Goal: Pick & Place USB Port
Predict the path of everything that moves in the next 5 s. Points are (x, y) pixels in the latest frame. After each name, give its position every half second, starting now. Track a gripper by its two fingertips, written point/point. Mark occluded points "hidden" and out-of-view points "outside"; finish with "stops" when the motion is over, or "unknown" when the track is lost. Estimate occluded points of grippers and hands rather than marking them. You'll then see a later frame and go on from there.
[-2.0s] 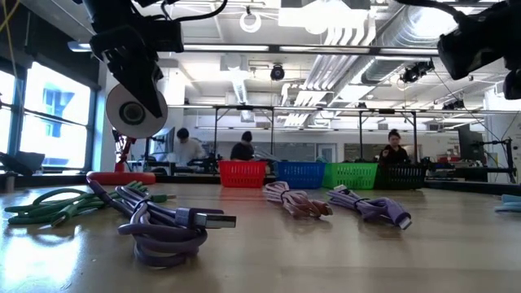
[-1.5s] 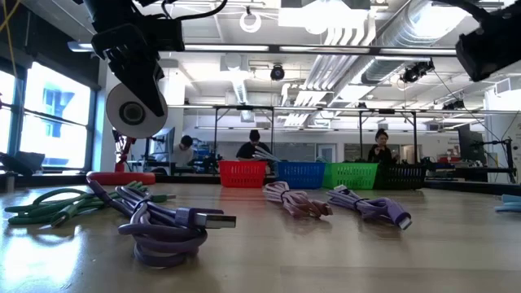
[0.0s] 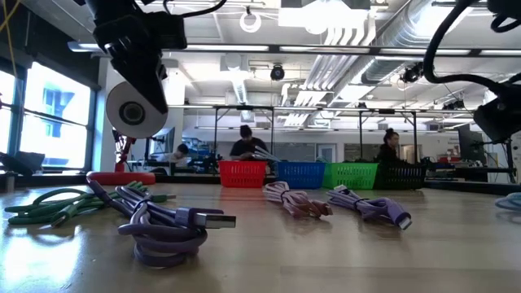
light blue USB cable: (511, 202) (509, 201) (399, 116) (324, 104) (288, 118) (287, 139) hidden hidden hidden hidden hidden
robot's left gripper: (165, 110)/(165, 110) (168, 108)/(168, 108) (179, 101)/(179, 101) (185, 97)/(185, 97) (184, 97)/(184, 97) (185, 97)/(185, 97) (185, 98)/(185, 98) (183, 99)/(183, 99) (180, 101)/(180, 101) (172, 105)/(172, 105) (152, 104)/(152, 104)
robot's right gripper: outside outside (397, 114)/(397, 114) (305, 82)/(305, 82) (288, 129)/(288, 129) (293, 141)/(293, 141) (293, 159)/(293, 159) (288, 157)/(294, 158) (277, 85)/(281, 90) (305, 54)/(308, 66) (332, 101)/(342, 114)

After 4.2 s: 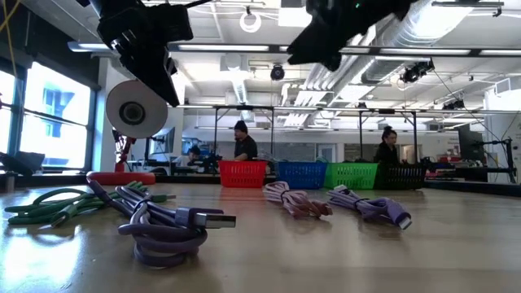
light purple USB cable: (370, 207) (370, 207) (370, 207) (370, 207) (370, 207) (371, 190) (371, 174) (371, 157) (379, 90) (398, 105) (396, 134)
robot's left gripper: (175, 104)/(175, 104) (164, 108)/(164, 108) (147, 103)/(147, 103) (147, 103)/(146, 103) (148, 103)/(148, 103) (148, 103)/(148, 103) (148, 103)/(148, 103) (148, 102)/(148, 102) (162, 97)/(161, 97) (178, 87)/(178, 87) (178, 86)/(178, 86)
robot's right gripper: (287, 54)/(288, 63) (315, 62)/(320, 75) (343, 138)/(357, 149) (349, 176)/(367, 186) (349, 179)/(366, 189) (349, 215)/(367, 222) (360, 222)/(361, 222) (345, 154)/(345, 154) (369, 76)/(370, 76) (400, 98)/(400, 98) (383, 143)/(383, 143)

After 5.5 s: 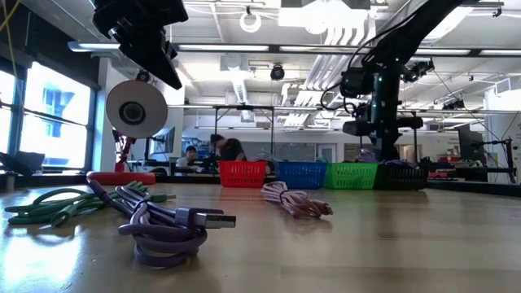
pink USB cable: hidden hidden hidden hidden hidden hidden hidden (8, 194) (123, 96) (197, 24) (229, 62)
robot's left gripper: (178, 87)/(178, 87) (172, 111)/(172, 111) (139, 119)/(139, 119) (118, 118)/(99, 109) (34, 110)/outside outside outside outside (103, 109)/(102, 110) (194, 27)/(194, 27) (230, 73)/(230, 73)
robot's right gripper: (381, 160)/(381, 160) (378, 161)/(384, 160) (379, 123)/(387, 122) (359, 92)/(366, 92) (351, 75)/(357, 76) (350, 65)/(356, 66) (352, 55)/(357, 58) (360, 40)/(364, 46) (370, 16)/(372, 24) (372, 15)/(374, 22) (381, 20)/(383, 27)

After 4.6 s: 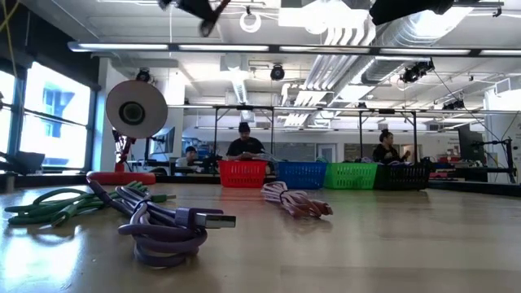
pink USB cable: (208, 12) (234, 75) (239, 129) (238, 146) (240, 163) stops
robot's left gripper: (214, 24)/(214, 24) (233, 86)/(234, 86) (239, 135)/(240, 135) (236, 154)/(237, 154) (234, 156)/(242, 151) (256, 76)/(259, 65) (182, 57)/(172, 50) (157, 83)/(133, 84) (151, 123)/(115, 123) (153, 156)/(112, 158) (151, 163)/(109, 166)
robot's right gripper: (372, 15)/(375, 22) (384, 20)/(386, 26) (389, 39)/(391, 43) (386, 39)/(388, 44) (389, 40)/(390, 46) (390, 42)/(391, 47) (388, 40)/(389, 45) (379, 36)/(380, 42) (379, 28)/(379, 37) (389, 14)/(387, 27) (398, 5)/(395, 19)

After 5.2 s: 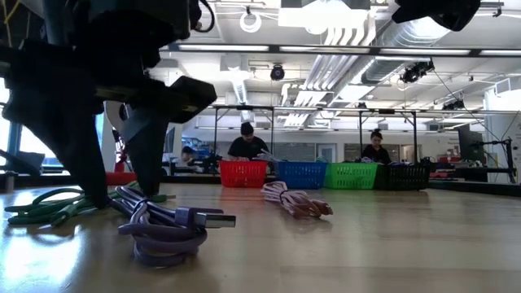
dark purple USB cable: (160, 225) (162, 227) hidden hidden hidden hidden hidden hidden (243, 2) (260, 8) (324, 16)
robot's left gripper: (145, 188)/(101, 193) (154, 230)/(122, 237) (191, 179)/(190, 179) outside outside outside outside outside outside outside (274, 45)/(272, 43)
robot's right gripper: (397, 4)/(395, 19) outside/(392, 7) outside outside outside outside outside outside outside outside outside

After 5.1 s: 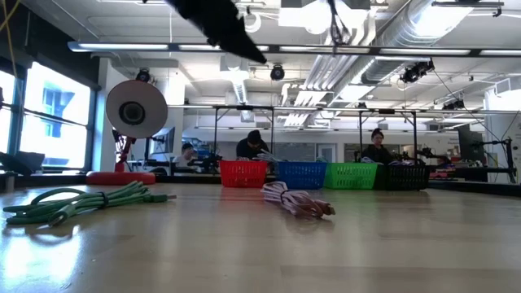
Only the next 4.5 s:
dark purple USB cable: (337, 18) (370, 65) (378, 121) (386, 133) (390, 146) (392, 156) (394, 159) (396, 163) stops
robot's left gripper: (263, 61)/(264, 61) (217, 100)/(217, 102) (205, 106)/(205, 108) (195, 123)/(195, 126) (196, 124)/(196, 126) (194, 125)/(193, 127) (194, 125)/(193, 127) (193, 125)/(193, 127) (193, 125)/(193, 127) (192, 127)/(187, 127)
robot's right gripper: outside (360, 52)/(361, 52) (367, 111)/(367, 111) (375, 127)/(376, 127) (380, 139)/(381, 139) (382, 154)/(382, 154) (385, 157)/(386, 157) (379, 172)/(383, 172) (388, 168)/(398, 164) (368, 108)/(377, 110)

